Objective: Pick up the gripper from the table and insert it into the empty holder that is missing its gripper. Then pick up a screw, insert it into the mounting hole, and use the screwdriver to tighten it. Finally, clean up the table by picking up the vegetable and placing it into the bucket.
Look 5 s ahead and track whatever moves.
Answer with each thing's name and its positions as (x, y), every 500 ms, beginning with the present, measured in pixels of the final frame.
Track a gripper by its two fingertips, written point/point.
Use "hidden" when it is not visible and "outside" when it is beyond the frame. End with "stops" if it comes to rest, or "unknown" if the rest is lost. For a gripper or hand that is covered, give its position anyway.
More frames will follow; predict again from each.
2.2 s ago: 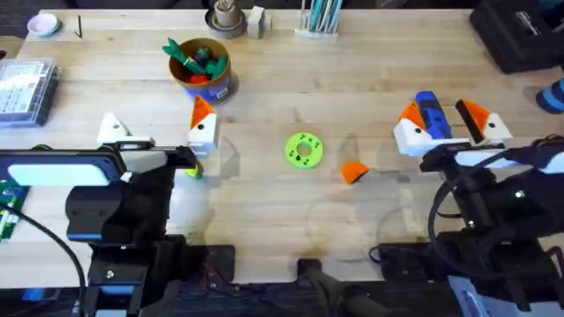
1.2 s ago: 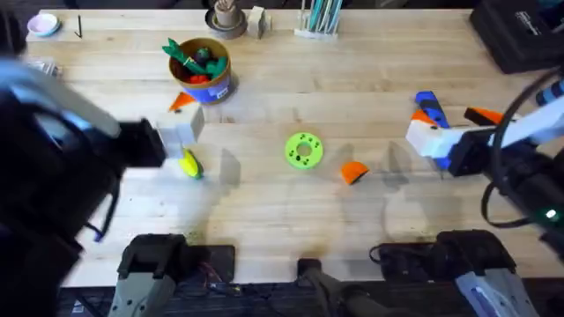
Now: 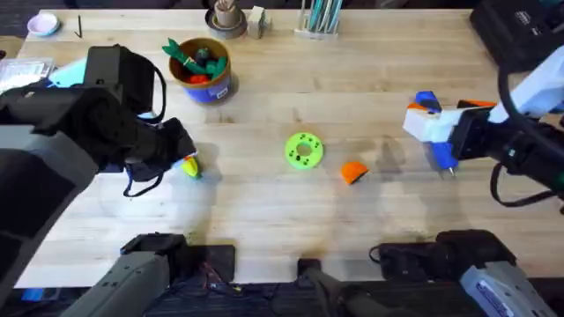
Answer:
left gripper: (137, 137)/(190, 158) (130, 89)/(203, 95) (142, 52)/(214, 55) (127, 35)/(249, 64) (131, 41)/(251, 69) (138, 53)/(254, 86) (157, 71)/(260, 107) (192, 100)/(273, 134) (212, 115)/(281, 153) (222, 119)/(287, 165) (232, 124)/(293, 178)

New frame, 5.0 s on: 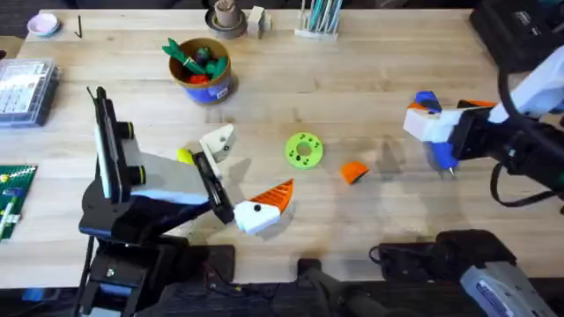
orange gripper finger: (354, 172) (354, 172) (354, 172) (354, 172) (354, 172) (354, 172) (354, 172) (358, 179) (370, 140) (306, 128) (288, 137)
right gripper: (409, 105)/(459, 102) (403, 114)/(450, 109) (397, 124)/(441, 115) (379, 148)/(420, 130) (350, 169)/(387, 147) (340, 176)/(374, 157) (341, 181)/(368, 166) (349, 188)/(358, 180) (358, 141)/(368, 140) (293, 127)/(301, 130) (280, 134)/(288, 139)

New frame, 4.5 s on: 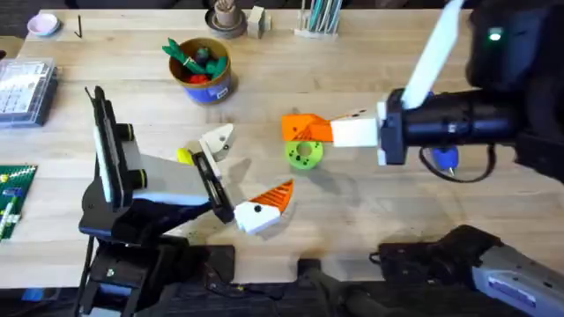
orange gripper finger: (306, 128) (288, 137) (271, 146) (257, 153) (252, 151) (245, 154) (238, 147) (232, 140) (237, 144) (241, 148) (245, 151)
left gripper: (232, 124)/(293, 179) (235, 125)/(294, 185) (237, 127)/(294, 192) (240, 128)/(295, 196) (236, 126)/(294, 191) (238, 129)/(294, 191) (230, 125)/(289, 181) (224, 122)/(285, 173) (230, 125)/(289, 182) (237, 128)/(293, 191) (240, 129)/(294, 195)
right gripper: (293, 127)/(301, 130) (280, 134)/(288, 139) (266, 142)/(274, 148) (255, 148)/(262, 155) (248, 143)/(256, 151) (240, 145)/(248, 153) (229, 138)/(238, 147) (223, 131)/(232, 141) (227, 135)/(236, 144) (231, 139)/(241, 148) (231, 144)/(242, 153)

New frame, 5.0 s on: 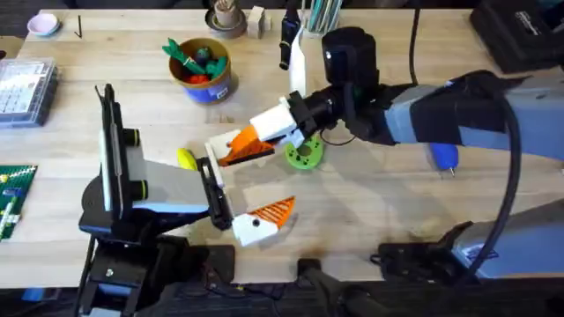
orange gripper finger: (245, 151) (250, 158) (250, 157) (245, 151) (242, 147) (241, 147) (241, 145) (237, 140) (238, 142) (244, 147) (245, 147)
left gripper: (240, 129)/(294, 195) (247, 135)/(297, 207) (247, 135)/(297, 206) (241, 130)/(296, 196) (237, 126)/(295, 188) (236, 126)/(294, 187) (234, 125)/(293, 186) (230, 123)/(290, 179) (245, 130)/(291, 182) (272, 143)/(296, 192) (272, 144)/(296, 193)
right gripper: (231, 144)/(242, 153) (234, 153)/(247, 160) (239, 151)/(249, 158) (246, 142)/(254, 151) (249, 139)/(256, 147) (248, 139)/(256, 147) (244, 136)/(252, 144) (236, 130)/(244, 140) (235, 129)/(250, 142) (252, 128)/(277, 141) (282, 125)/(309, 129)

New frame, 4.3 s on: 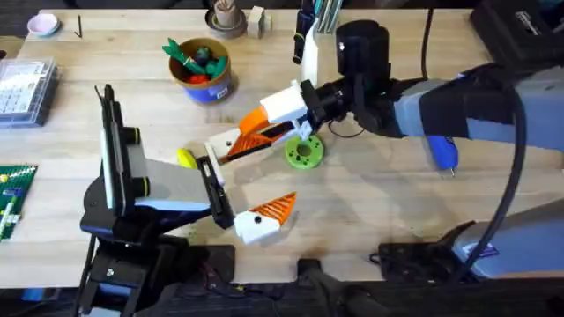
orange gripper finger: (244, 147) (244, 147) (245, 147) (240, 145) (217, 134) (193, 123) (178, 118) (175, 118) (175, 118) (179, 118) (203, 125)
green ring-shaped screw holder: (304, 151) (304, 151) (304, 151) (304, 151) (304, 151) (304, 151) (304, 151) (304, 151) (303, 153) (310, 156) (318, 158)
left gripper: (271, 143)/(296, 192) (272, 143)/(296, 193) (273, 144)/(296, 193) (268, 141)/(293, 188) (240, 124)/(275, 159) (212, 107)/(257, 130) (194, 99)/(243, 115) (189, 99)/(239, 112) (189, 99)/(239, 112) (195, 100)/(245, 115) (223, 111)/(266, 139)
right gripper: (240, 129)/(264, 146) (270, 126)/(296, 134) (301, 124)/(328, 122) (323, 126)/(351, 114) (310, 145)/(340, 128) (297, 163)/(328, 141) (291, 170)/(320, 147) (292, 168)/(313, 149) (296, 164)/(305, 155) (305, 158)/(309, 155) (310, 142)/(313, 139)

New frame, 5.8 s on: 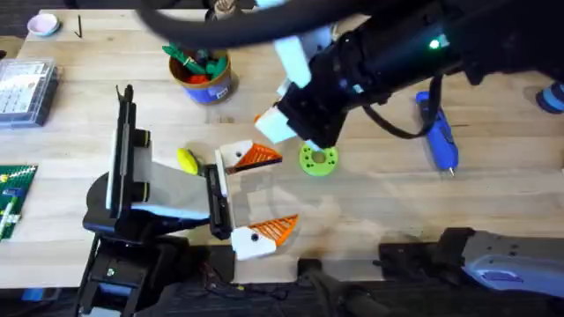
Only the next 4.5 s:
orange gripper finger: (253, 158) (255, 160) (255, 160) (255, 160) (255, 160) (255, 160) (255, 160) (261, 188) stops
small black screw: hidden hidden hidden hidden hidden (241, 157) (241, 157) (245, 185) stops
left gripper: (282, 158)/(298, 214) (284, 162)/(299, 217) (284, 162)/(299, 217) (284, 163)/(299, 219) (284, 164)/(298, 220) (285, 163)/(298, 221) (285, 163)/(298, 221) (290, 188)/(291, 191) stops
right gripper: (256, 119)/(259, 117) (241, 157)/(244, 154) (240, 158)/(243, 155) (238, 162)/(247, 154) (236, 169)/(269, 140) (283, 132)/(326, 105) (389, 90)/(434, 79) (426, 105)/(478, 109) (419, 117)/(467, 109) (416, 125)/(456, 116)

